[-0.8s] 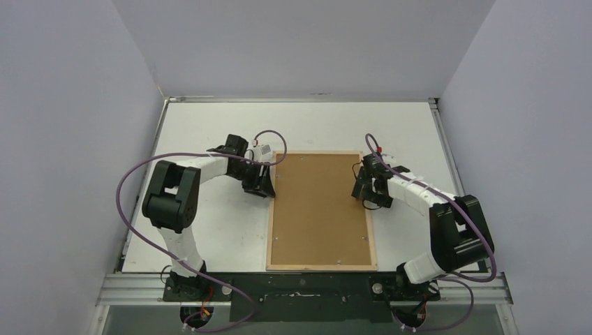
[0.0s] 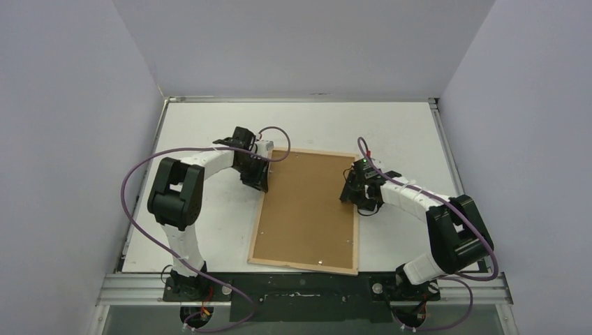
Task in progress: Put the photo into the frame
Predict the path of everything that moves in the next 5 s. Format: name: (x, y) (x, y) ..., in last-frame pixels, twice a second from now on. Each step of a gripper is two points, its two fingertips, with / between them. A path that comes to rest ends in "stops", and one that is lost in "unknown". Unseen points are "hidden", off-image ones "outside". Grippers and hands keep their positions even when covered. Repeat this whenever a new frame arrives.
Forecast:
white picture frame with brown backing: (308, 211) (297, 209) (294, 208) (293, 203) (291, 193) (281, 176) (250, 174) (244, 174) stops
robot's left gripper: (263, 189)/(267, 190) (255, 183)/(258, 183) (254, 182)/(256, 182) (254, 182)/(256, 181) (252, 179)/(255, 178) (244, 172)/(247, 172) (267, 186)/(269, 186) (261, 187)/(262, 186) (247, 181)/(252, 178) (219, 128)/(227, 120) (220, 101)/(230, 96)
robot's right gripper: (342, 201)/(358, 207) (331, 196)/(351, 205) (329, 197)/(346, 209) (327, 194)/(344, 202) (322, 170)/(339, 180) (306, 143)/(322, 154) (235, 144)/(242, 151) (245, 155)/(256, 164) (240, 150)/(251, 157) stops

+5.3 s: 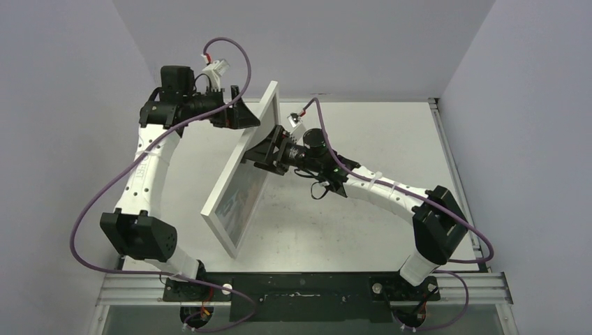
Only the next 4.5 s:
white picture frame with brown backing: (245, 175) (238, 174) (227, 172) (254, 175) (267, 180) (274, 183) stops
robot's left gripper: (242, 119)/(260, 121) (239, 128)/(254, 132) (219, 125)/(224, 125) (233, 134)/(238, 134) (248, 139)/(254, 139) (242, 137)/(257, 140) (214, 136)/(235, 135) (194, 166)/(215, 162) (194, 179)/(216, 175) (197, 172)/(223, 171)
robot's right gripper: (244, 154)/(255, 162) (247, 158)/(257, 167) (274, 170)/(285, 180) (283, 194)/(296, 205) (287, 197)/(301, 208) (293, 200)/(310, 210) (314, 158)/(335, 168) (370, 148)/(391, 163) (392, 162)/(410, 180) (392, 175)/(416, 183)

